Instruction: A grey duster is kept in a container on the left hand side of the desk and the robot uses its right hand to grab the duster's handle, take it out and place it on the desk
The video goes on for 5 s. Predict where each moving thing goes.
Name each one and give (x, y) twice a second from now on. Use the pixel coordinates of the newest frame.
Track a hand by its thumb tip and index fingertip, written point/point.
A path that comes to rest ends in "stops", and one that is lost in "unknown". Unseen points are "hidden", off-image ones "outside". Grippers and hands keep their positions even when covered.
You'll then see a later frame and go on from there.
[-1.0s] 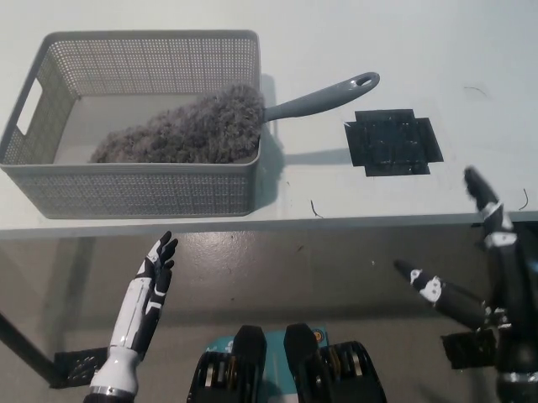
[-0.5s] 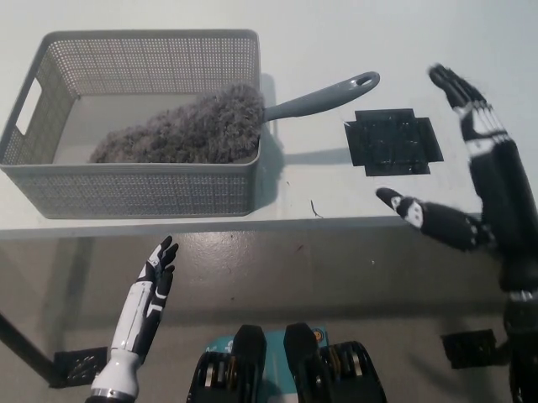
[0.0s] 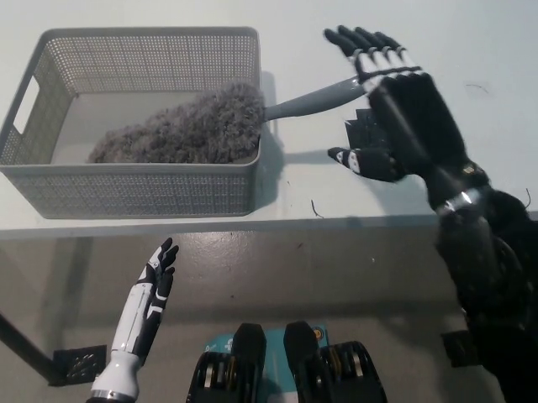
grey fluffy duster: (224, 124) (224, 124) (207, 125) (200, 122) (198, 100) (231, 28) hidden hidden (387, 87) (396, 87) (396, 87)
left robot hand: (169, 273)/(170, 238) (167, 271)/(168, 233) (171, 272)/(173, 233) (175, 273)/(176, 234) (181, 275)/(181, 235) (184, 277)/(184, 237) (187, 279)/(187, 238) (179, 287)/(177, 244) (167, 296)/(164, 253) stops
right robot hand: (329, 152)/(325, 33) (327, 150)/(303, 50) (329, 152)/(309, 60) (314, 136)/(301, 57) (292, 97)/(284, 66) (289, 83)/(290, 53) (324, 13)/(328, 0) (386, 3)/(395, 0) (479, 81)/(471, 60) (448, 97)/(453, 60) (428, 126)/(469, 23)

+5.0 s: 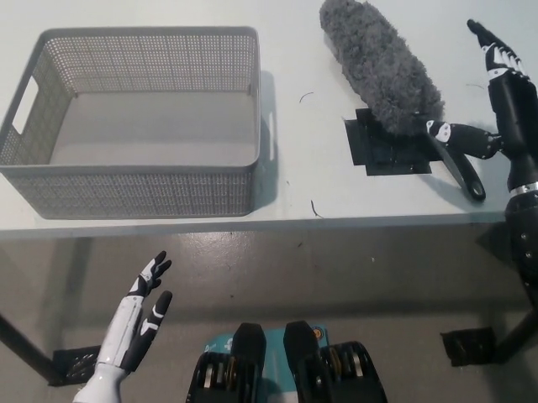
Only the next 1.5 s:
left robot hand: (168, 292)/(164, 252) (173, 294)/(168, 257) (181, 295)/(177, 259) (186, 295)/(184, 259)
right robot hand: (428, 126)/(469, 23) (417, 167)/(486, 59) (399, 326)/(475, 219) (388, 328)/(444, 251)

